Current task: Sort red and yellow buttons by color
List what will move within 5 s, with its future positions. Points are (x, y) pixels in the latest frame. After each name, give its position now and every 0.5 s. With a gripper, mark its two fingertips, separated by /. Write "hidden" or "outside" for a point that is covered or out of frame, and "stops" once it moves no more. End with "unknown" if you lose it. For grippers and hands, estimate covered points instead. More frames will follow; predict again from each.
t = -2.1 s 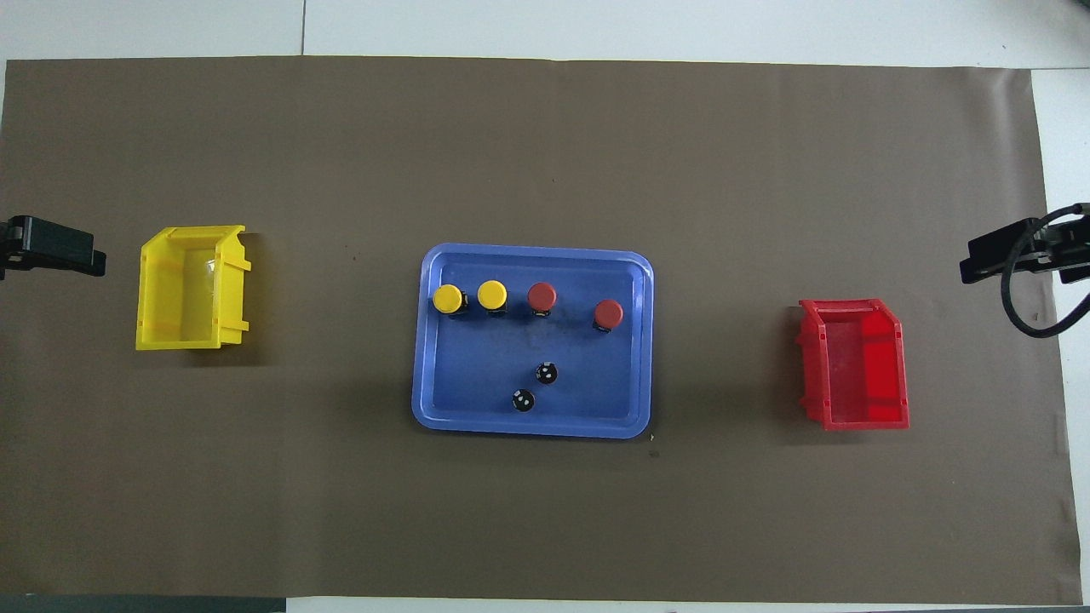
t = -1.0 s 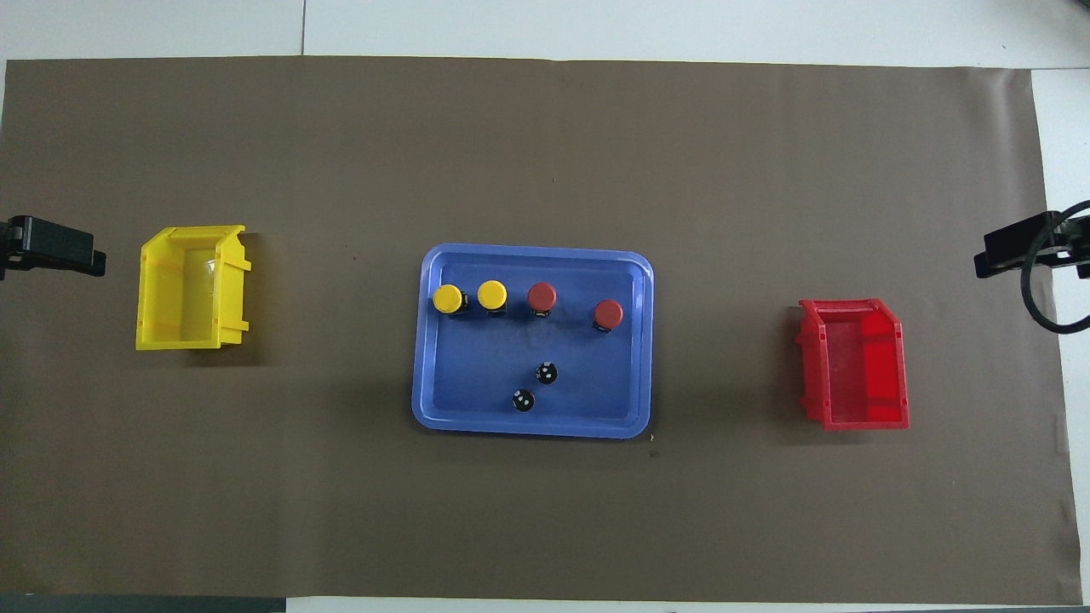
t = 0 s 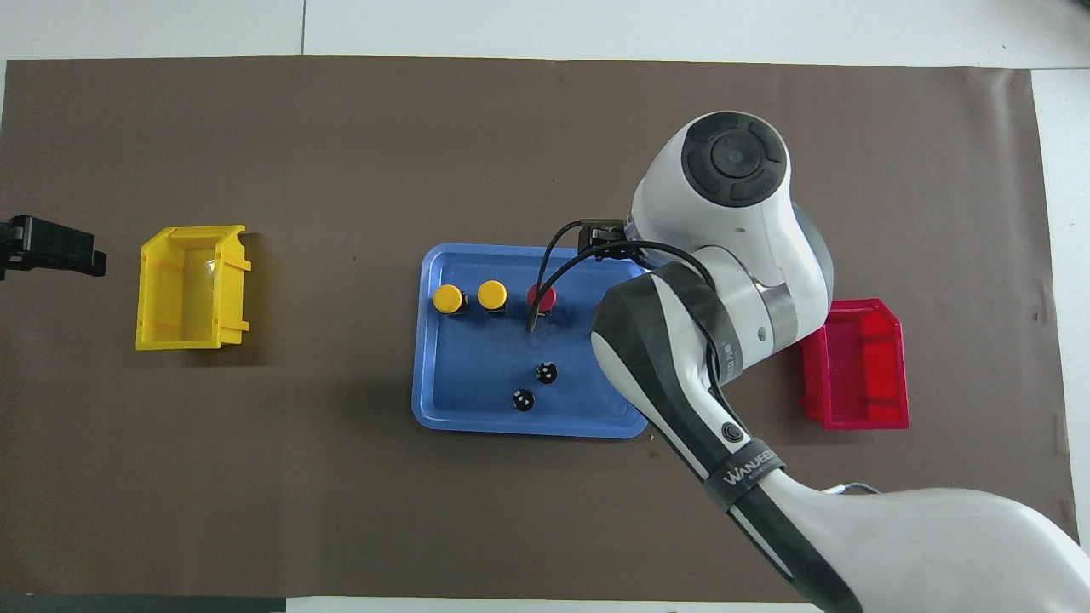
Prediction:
yellow button: (448, 300) (448, 300) (448, 300) (448, 300) (448, 300) (448, 300) (448, 300) (446, 299) (432, 297) (235, 267) (142, 261)
red button: hidden (608, 315) (608, 315) (608, 315) hidden (660, 296) (825, 299) (867, 340) (879, 364) (874, 379) (861, 381)
robot's left gripper: (93, 263)/outside (97, 266)/(3, 271) (99, 267)/(5, 272) (233, 252)/(150, 264) (411, 265)/(342, 279) (451, 272)/(403, 285) (461, 286)/(418, 297) (460, 294)/(432, 301) (443, 289)/(416, 297) (252, 253)/(217, 262) (92, 241)/(58, 247)
robot's right gripper: (667, 261)/(600, 256) (638, 296)/(582, 295) (638, 301)/(588, 300) (631, 308)/(586, 308) (624, 314)/(592, 314) (682, 270)/(653, 269) (841, 299)/(810, 298) (887, 341)/(856, 339) (898, 363)/(869, 362) (883, 375)/(855, 374) (868, 380)/(838, 380)

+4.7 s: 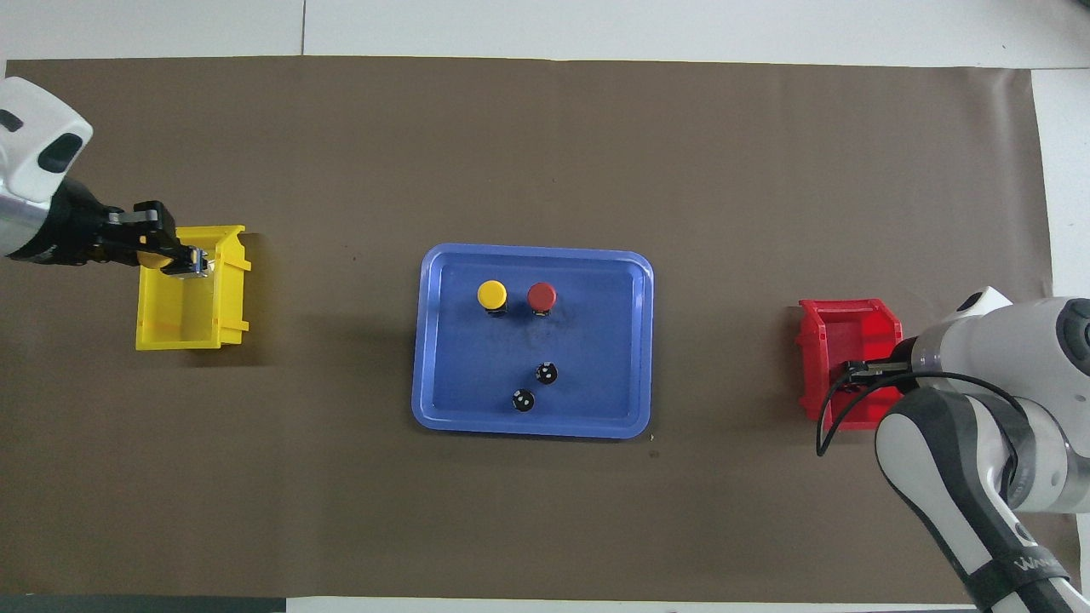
yellow button: (165, 259) (131, 262) (171, 286) (183, 297) (185, 299) (186, 300) (186, 300) (186, 300) (186, 300) (186, 300) hidden
red button: (542, 298) (542, 298) (542, 298) (542, 298) hidden hidden hidden hidden hidden (737, 263) (895, 310)
robot's left gripper: (175, 246)/(140, 253) (120, 250)/(89, 255) (173, 279)/(144, 283) (191, 293)/(164, 296) (192, 285)/(141, 291) (133, 260)/(56, 267) (80, 260)/outside (133, 254)/(43, 240) (131, 254)/(41, 241) (299, 244)/(216, 245) (432, 237)/(361, 249)
robot's right gripper: (875, 377)/(847, 377) (874, 378)/(835, 379) (899, 329)/(855, 331) (735, 251)/(680, 248) (579, 275)/(532, 271) (562, 274)/(517, 270) (566, 287)/(522, 283) (563, 293)/(524, 289) (580, 270)/(552, 266) (851, 249)/(815, 248) (914, 304)/(884, 305)

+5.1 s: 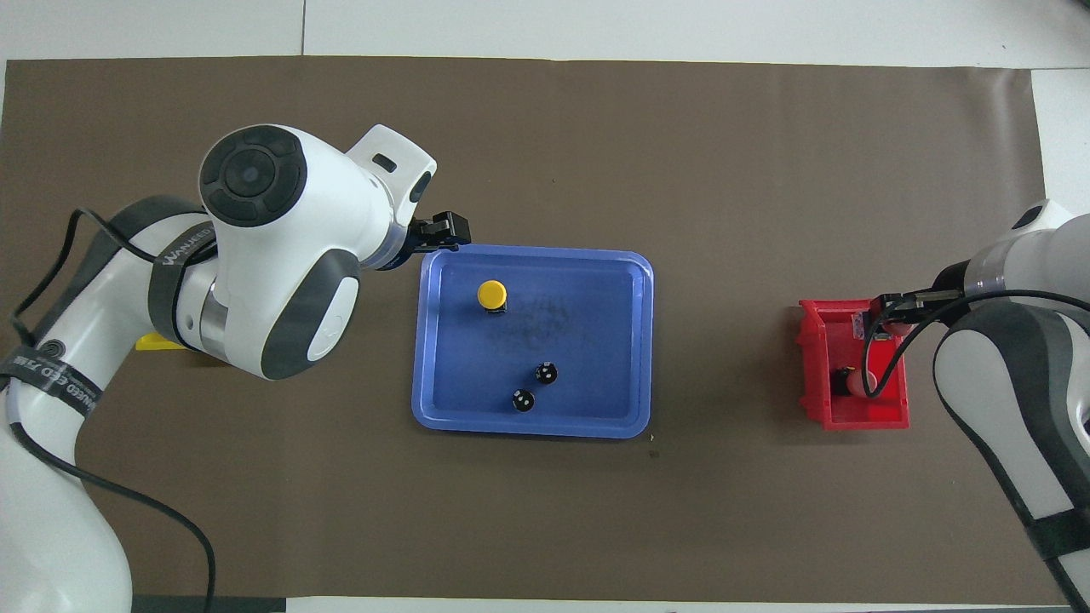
yellow button: (492, 296) (492, 296) (492, 296) (492, 296) (443, 281) (213, 238) (168, 246) (167, 254) (176, 254) (185, 255) (186, 257)
red button: (886, 322) (870, 336) (859, 342) (850, 344) stops
robot's left gripper: (449, 240)/(381, 254) (504, 261)/(442, 277) (512, 273)/(461, 287) (503, 283)/(475, 290) (465, 266)/(436, 274) (221, 220)/(186, 224) (149, 226)/(117, 228) (172, 238)/(143, 240) (184, 241)/(155, 243) (197, 240)/(169, 241) (193, 249)/(163, 250)
robot's right gripper: (904, 314)/(874, 316) (886, 331)/(858, 333) (872, 335)/(845, 337) (862, 338)/(836, 340) (871, 334)/(836, 337) (921, 296)/(876, 300) (1024, 260)/(940, 268) outside/(1010, 273) (1078, 274)/(981, 280) (1088, 275)/(991, 279) (1087, 275)/(990, 279)

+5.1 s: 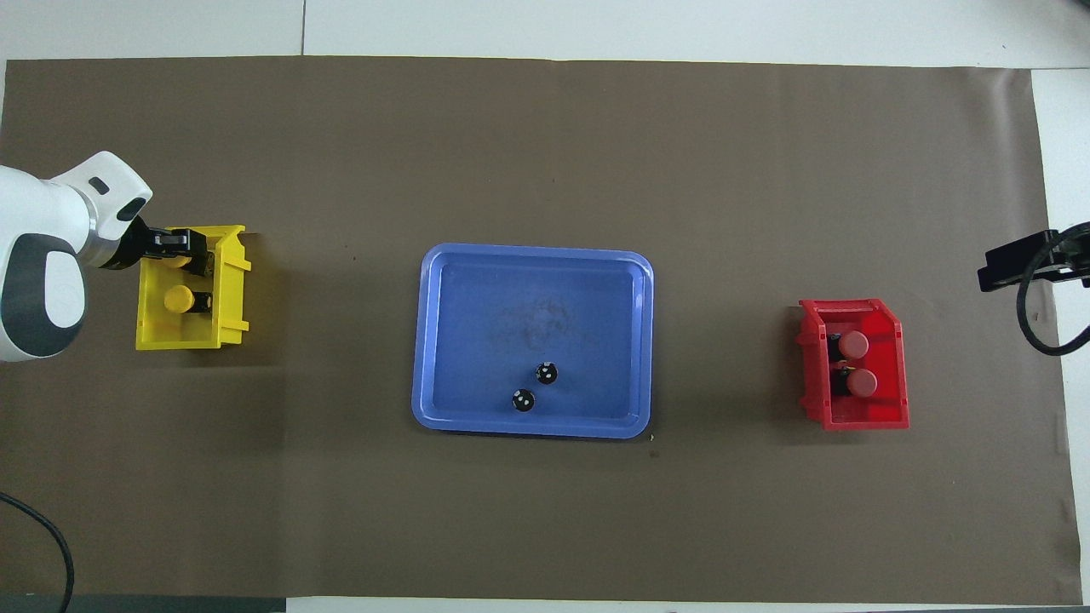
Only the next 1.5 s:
robot's left gripper: (198, 248)/(157, 249) (194, 239)/(138, 240) (160, 239)/(85, 239) (128, 251)/(42, 249)

